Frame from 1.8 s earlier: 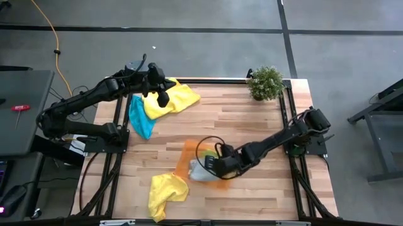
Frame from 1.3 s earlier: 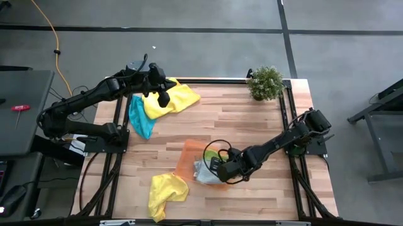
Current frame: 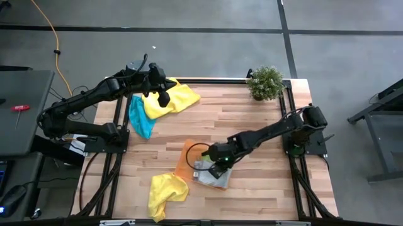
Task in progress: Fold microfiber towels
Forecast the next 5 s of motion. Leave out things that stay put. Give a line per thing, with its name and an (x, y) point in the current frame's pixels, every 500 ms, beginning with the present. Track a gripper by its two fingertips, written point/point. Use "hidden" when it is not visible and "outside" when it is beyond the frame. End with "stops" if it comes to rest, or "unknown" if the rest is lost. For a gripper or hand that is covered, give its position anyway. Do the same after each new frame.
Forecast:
robot's left gripper: (176, 84)/(176, 84) (177, 83)/(177, 83) (176, 83)/(177, 83) (177, 84)/(177, 84) (184, 94)/(184, 94) (167, 90)/(169, 92) (150, 93)/(155, 95) (149, 86)/(155, 87) (148, 86)/(152, 88) (147, 91)/(152, 93) (162, 81)/(163, 81)
robot's right gripper: (219, 171)/(219, 171) (225, 174)/(225, 174) (224, 168)/(224, 168) (226, 139)/(226, 139) (225, 130)/(225, 130) (224, 121)/(224, 121) (223, 113)/(223, 113) (223, 113)/(223, 113) (223, 113)/(223, 113) (223, 113)/(223, 113) (220, 109)/(220, 109)

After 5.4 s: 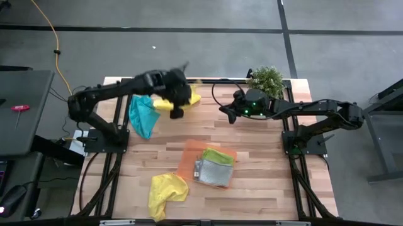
yellow towel: (178, 98) (181, 102) (185, 106) (187, 107) (188, 108) (189, 109) (189, 109) (189, 109) (190, 109) (195, 112) (196, 113)
robot's left gripper: (189, 103)/(189, 103) (188, 119)/(188, 119) (202, 104)/(202, 104) (205, 105)/(205, 105) (205, 104)/(205, 104) (205, 104)/(205, 104) (205, 105)/(205, 105) (205, 105)/(205, 105) (201, 104)/(201, 104) (194, 115)/(195, 118) (190, 118)/(192, 123)
robot's right gripper: (219, 110)/(220, 109) (217, 123)/(219, 118) (212, 119)/(216, 115) (212, 112)/(216, 106) (207, 122)/(210, 115) (208, 123)/(211, 116) (206, 123)/(209, 116) (207, 121)/(208, 118) (210, 116)/(210, 116) (225, 119)/(225, 119) (226, 118)/(226, 118)

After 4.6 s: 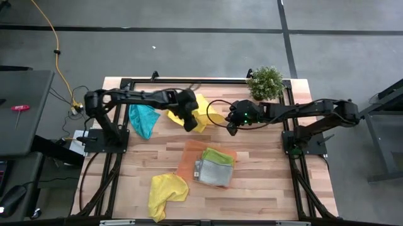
yellow towel: (196, 113) (196, 113) (197, 114) (199, 115) (197, 111) (193, 93) (197, 77) (198, 91) (194, 115) (196, 114) (197, 93)
robot's left gripper: (194, 119)/(195, 122) (190, 118)/(192, 123) (192, 124)/(193, 129) (194, 128)/(194, 131) (192, 114)/(192, 115) (175, 69)/(175, 69) (169, 42)/(169, 42) (172, 94)/(172, 94) (161, 133)/(161, 133) (166, 104)/(166, 104) (166, 33)/(166, 33)
robot's right gripper: (225, 119)/(225, 119) (226, 118)/(226, 118) (226, 118)/(226, 118) (226, 118)/(226, 118) (225, 114)/(225, 114) (229, 83)/(229, 83) (233, 53)/(233, 53) (228, 96)/(228, 96) (227, 139)/(227, 139) (227, 104)/(227, 104) (241, 32)/(241, 32)

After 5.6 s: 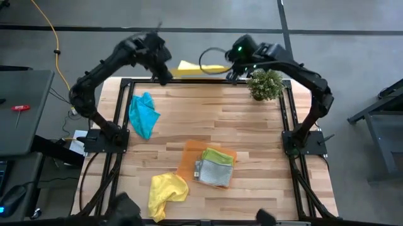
yellow towel: (199, 68) (194, 93) (194, 102) (193, 112) (193, 111) (193, 110) stops
robot's left gripper: (167, 73)/(167, 73) (162, 113)/(162, 113) (165, 125)/(165, 125) (165, 111)/(165, 111) (169, 104)/(169, 104) (168, 98)/(168, 98) (168, 96)/(168, 96) (168, 96)/(168, 96) (168, 94)/(168, 94) (169, 93)/(169, 93) (165, 87)/(168, 89)
robot's right gripper: (232, 70)/(232, 70) (229, 117)/(229, 117) (228, 134)/(228, 134) (221, 107)/(221, 107) (220, 105)/(220, 105) (221, 101)/(221, 101) (221, 99)/(221, 99) (221, 95)/(221, 95) (219, 94)/(222, 93) stops

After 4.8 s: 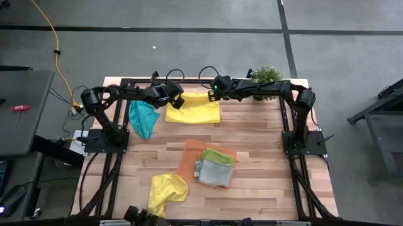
yellow towel: (193, 107) (193, 107) (193, 107) (193, 107) (193, 107) (193, 107) (193, 108) (194, 110) (194, 113) stops
robot's left gripper: (169, 91)/(170, 92) (159, 76)/(164, 79) (180, 101)/(181, 103) (175, 119)/(175, 119) (169, 118)/(168, 124) (168, 121)/(168, 127) (168, 123)/(168, 127) (168, 123)/(168, 127) (167, 128)/(167, 128) (168, 122)/(168, 122) (169, 113)/(169, 113)
robot's right gripper: (217, 95)/(225, 93) (217, 93)/(225, 90) (209, 114)/(211, 109) (220, 126)/(220, 123) (231, 123)/(232, 117) (218, 123)/(219, 117) (215, 125)/(214, 118) (218, 126)/(217, 122) (219, 131)/(219, 131) (221, 122)/(221, 122) (220, 114)/(220, 114)

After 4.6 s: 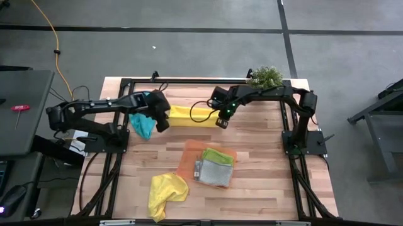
robot's left gripper: (168, 118)/(168, 118) (169, 112)/(169, 112) (169, 110)/(169, 110) (171, 105)/(171, 106) (176, 95)/(178, 101) (174, 110)/(175, 115) (172, 115)/(172, 120) (177, 123)/(177, 127) (176, 120)/(177, 125) (175, 114)/(176, 118) (169, 121)/(171, 124)
robot's right gripper: (221, 119)/(221, 119) (220, 114)/(220, 114) (219, 113)/(222, 111) (219, 110)/(225, 106) (217, 115)/(220, 109) (212, 124)/(214, 119) (212, 126)/(214, 120) (222, 128)/(224, 121) (225, 124)/(228, 118) (227, 121)/(231, 119) (226, 120)/(232, 121)

